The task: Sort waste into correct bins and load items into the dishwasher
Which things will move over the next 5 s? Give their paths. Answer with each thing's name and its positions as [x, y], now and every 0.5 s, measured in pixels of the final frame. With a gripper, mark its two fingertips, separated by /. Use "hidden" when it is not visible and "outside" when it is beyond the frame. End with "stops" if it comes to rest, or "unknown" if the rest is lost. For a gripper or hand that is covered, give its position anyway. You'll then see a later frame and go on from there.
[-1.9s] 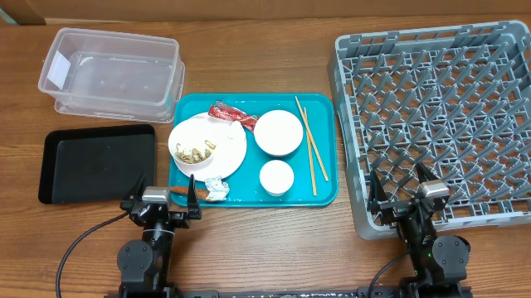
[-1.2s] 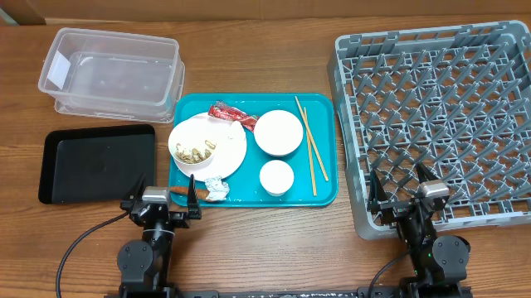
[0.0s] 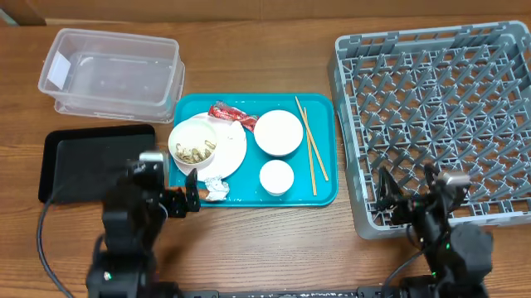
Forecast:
crumpled white paper ball: [217, 190] [217, 190] [217, 190] [216, 190] [215, 191] [214, 191] hidden hidden [159, 97] hidden [157, 97]
robot's left gripper: [150, 172]/[194, 172] [160, 182]/[203, 176] [170, 178]/[211, 168] [189, 193]/[221, 179] [207, 188]/[224, 182] [213, 184]/[214, 183] [173, 76]/[173, 76] [142, 67]/[143, 66] [150, 69]/[177, 59] [194, 99]/[224, 91] [205, 109]/[224, 104]

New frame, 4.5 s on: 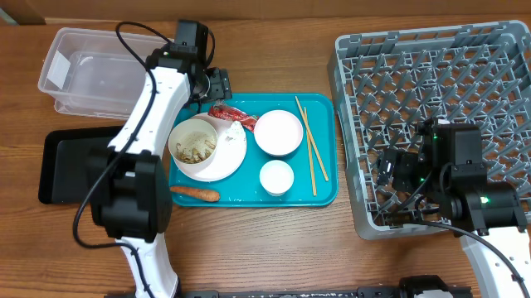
red wrapper: [233, 114] [233, 115] [238, 114] [241, 113] [242, 113] [244, 111] [247, 106] [247, 106] hidden hidden [144, 60]
robot's left gripper: [194, 99]/[224, 91] [205, 109]/[224, 104] [212, 111]/[221, 109] [217, 112]/[217, 112] [210, 104]/[235, 101] [214, 117]/[238, 115] [228, 116]/[228, 116] [226, 117]/[226, 117] [181, 72]/[182, 72] [133, 59]/[133, 59] [136, 72]/[151, 67]

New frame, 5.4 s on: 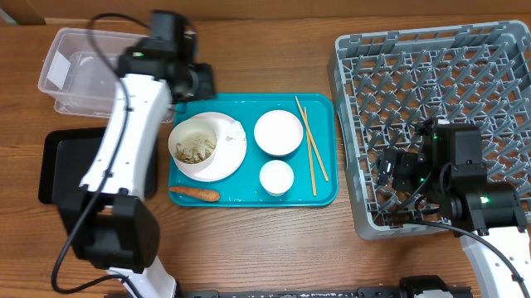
small white tissue: [236, 131] [236, 131] [236, 132] [235, 132] [192, 74] [163, 81] [135, 88] [112, 94] [112, 94] [112, 94] hidden
white bowl: [192, 143] [192, 143] [192, 143] [192, 143] [192, 143] [192, 143] [192, 143] [192, 143] [192, 144] [184, 147] [152, 148]
rice and food scraps: [194, 151] [194, 151] [194, 151] [194, 151] [194, 151] [194, 151] [194, 151] [194, 151] [194, 151] [185, 155] [151, 154]
robot's left gripper: [194, 92]/[216, 89] [231, 128]/[251, 127] [231, 127]/[245, 127] [236, 131]/[236, 131] [176, 56]/[176, 56] [125, 65]/[143, 57] [168, 100]/[190, 94] [203, 136]/[222, 132] [213, 141]/[228, 137] [215, 148]/[215, 148] [168, 130]/[168, 130]

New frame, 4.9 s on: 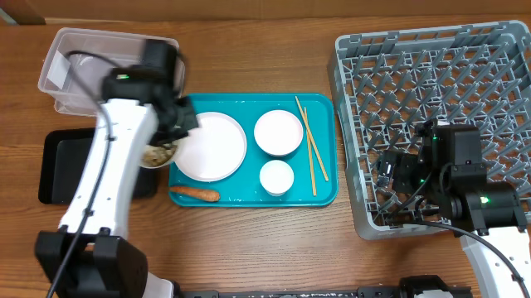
white bowl: [157, 148] [140, 147] [137, 151] [141, 149] [141, 141] [141, 139] [135, 134] [163, 134] [204, 136] [207, 140] [207, 142]
rice and food scraps: [157, 154] [137, 155] [129, 162] [131, 168] [137, 170] stops
robot's left gripper: [182, 133]/[183, 133] [152, 130]/[152, 130] [141, 137]/[141, 137] [134, 136]/[134, 136] [127, 125]/[127, 125] [127, 124]/[126, 124] [130, 128]/[130, 128] [175, 113]/[175, 113] [225, 131]/[225, 131] [228, 143]/[231, 143] [224, 143]/[243, 142]

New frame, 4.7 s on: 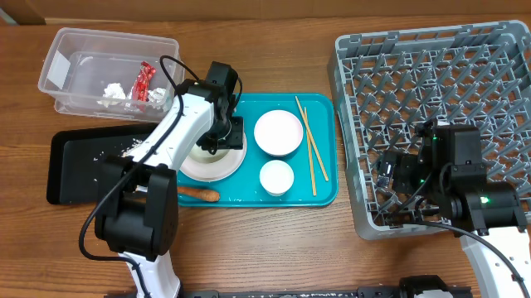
white cup: [276, 178] [276, 178] [274, 177] [284, 151] [296, 115] [308, 107] [323, 112] [338, 117] [348, 118] [351, 119] [358, 117]
robot's left gripper: [221, 147]/[239, 146] [236, 145]/[257, 145] [250, 172]/[270, 175] [268, 163]/[268, 163] [274, 106]/[274, 106] [306, 109]/[306, 109] [325, 121]/[325, 121] [327, 115]/[327, 115] [336, 115]/[336, 115] [336, 115]/[336, 115] [317, 123]/[325, 119]
robot's right gripper: [379, 164]/[423, 169] [379, 164]/[423, 169] [379, 164]/[423, 170] [391, 154]/[437, 163] [355, 117]/[384, 113] [341, 136]/[351, 120] [342, 134]/[350, 118] [344, 134]/[349, 122] [344, 133]/[350, 117] [344, 132]/[350, 117] [345, 128]/[356, 121]

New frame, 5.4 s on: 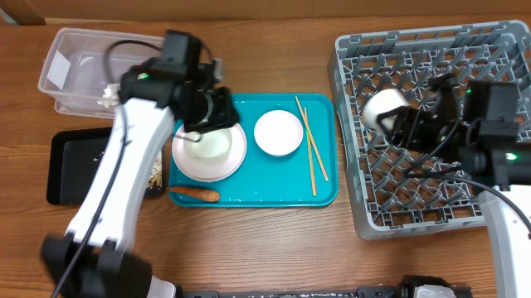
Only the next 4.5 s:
white cup: [385, 108] [484, 116] [511, 165] [507, 167] [503, 170] stops
pale pink bowl: [278, 132] [278, 132] [278, 132] [278, 132] [278, 132] [278, 132] [278, 132] [280, 138] [321, 80] hidden
robot's left gripper: [228, 122]/[240, 118] [187, 124]/[201, 122] [186, 123]/[200, 120] [182, 124]/[203, 120] [154, 133]/[176, 126] [147, 138]/[170, 130] [146, 138]/[170, 130] [146, 138]/[170, 130] [146, 138]/[170, 129] [143, 135]/[173, 125]
robot's right gripper: [381, 118]/[405, 124] [478, 117]/[503, 138] [510, 151]/[527, 177] [496, 143]/[521, 181] [440, 94]/[475, 118] [301, 116]/[336, 114] [289, 135]/[308, 134] [302, 140]/[302, 140] [334, 89]/[334, 89] [521, 34]/[521, 34]

